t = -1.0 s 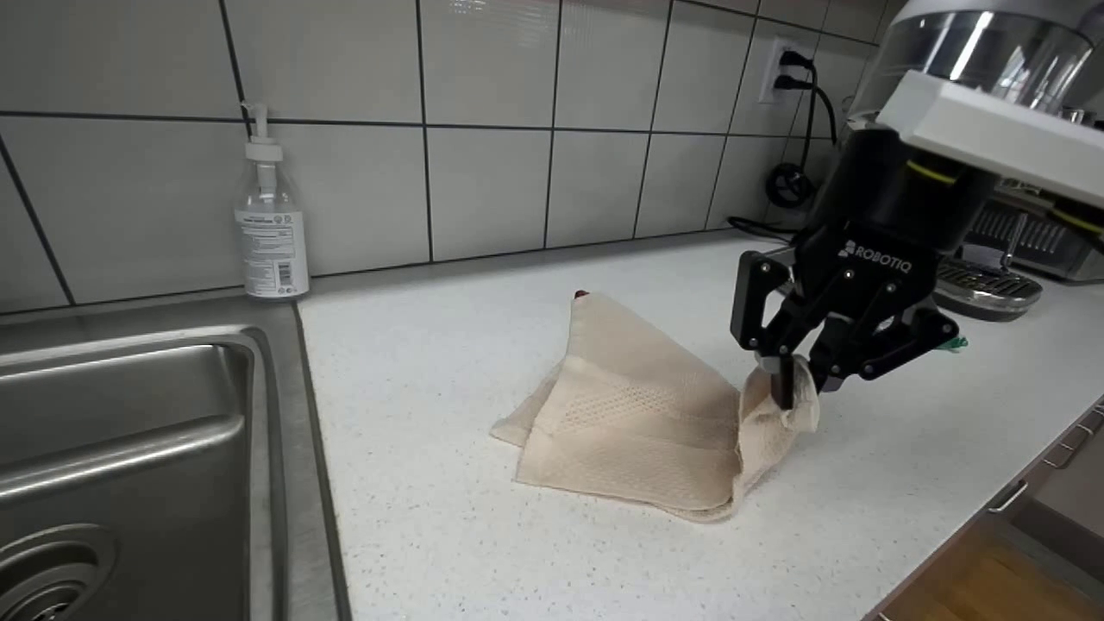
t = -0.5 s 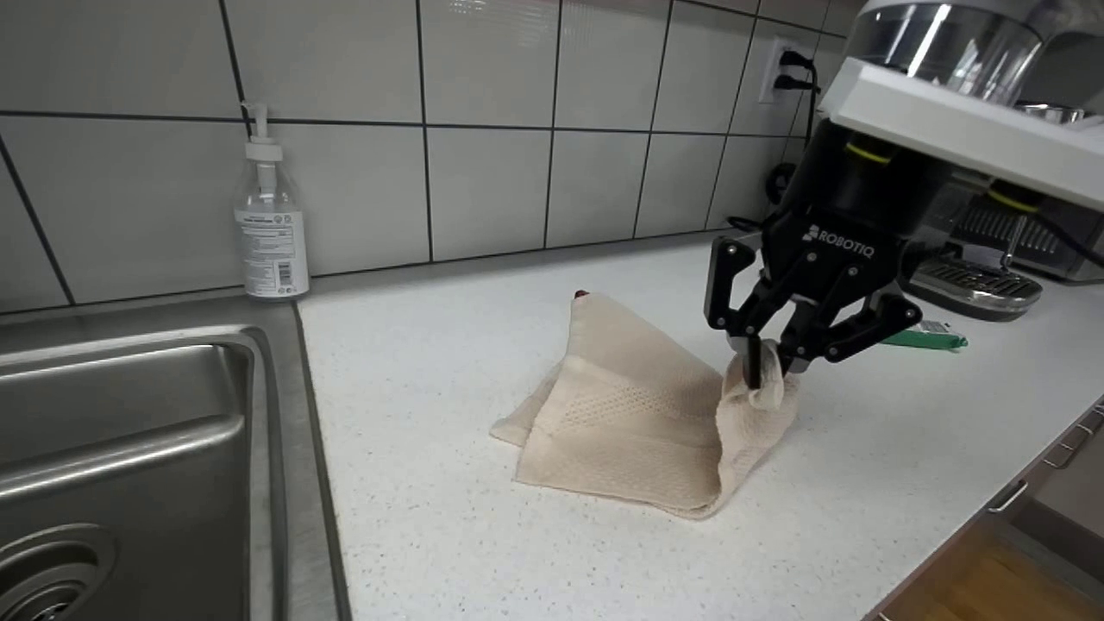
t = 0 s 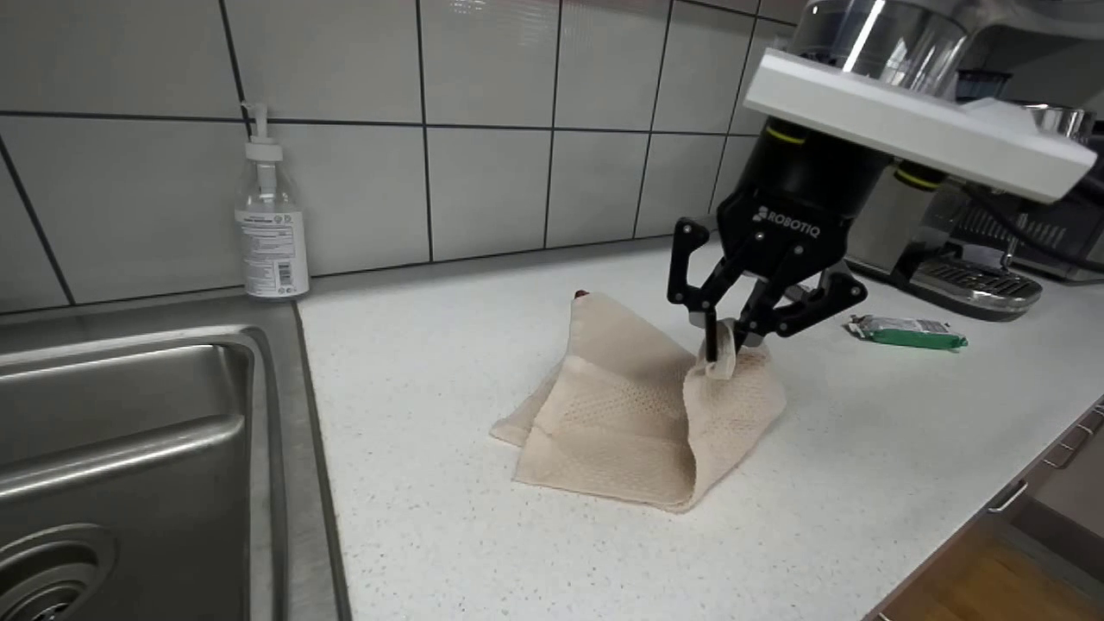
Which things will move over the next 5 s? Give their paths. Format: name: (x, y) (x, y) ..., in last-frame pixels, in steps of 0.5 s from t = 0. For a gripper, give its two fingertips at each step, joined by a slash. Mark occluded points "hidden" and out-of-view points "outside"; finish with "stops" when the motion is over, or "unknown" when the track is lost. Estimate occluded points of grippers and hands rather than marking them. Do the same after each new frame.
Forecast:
beige cloth towel: (642, 409) (638, 402) (634, 394) (632, 387) (630, 382) (629, 379) stops
gripper: (717, 367)/(705, 363) (689, 342)/(679, 338) (674, 319)/(664, 315) (659, 306)/(650, 302) (648, 295)/(639, 291) (640, 284)/(632, 280) (638, 283)/(631, 279) (634, 283)/(627, 279) (630, 288)/(623, 284) (625, 298)/(618, 294) (623, 305)/(617, 301)

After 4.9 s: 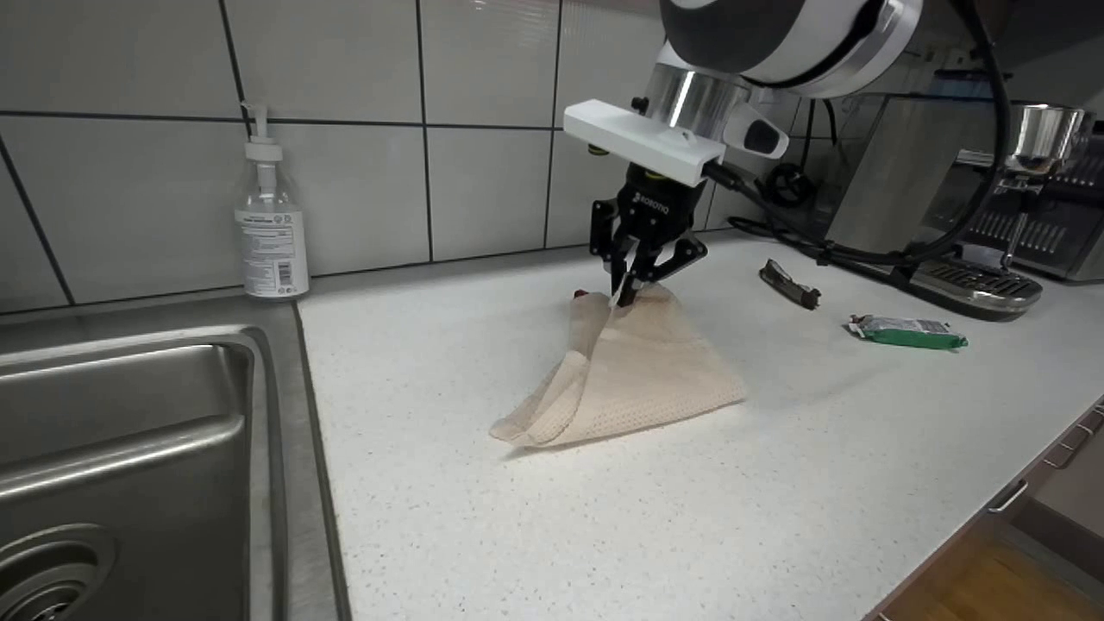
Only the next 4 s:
gripper: (623, 304)/(617, 300) (630, 315)/(608, 302) (653, 313)/(594, 282) (656, 309)/(591, 277) (679, 303)/(608, 277) (718, 309)/(639, 285) (766, 317)/(678, 296) (812, 322)/(719, 304) (848, 329)/(752, 309)

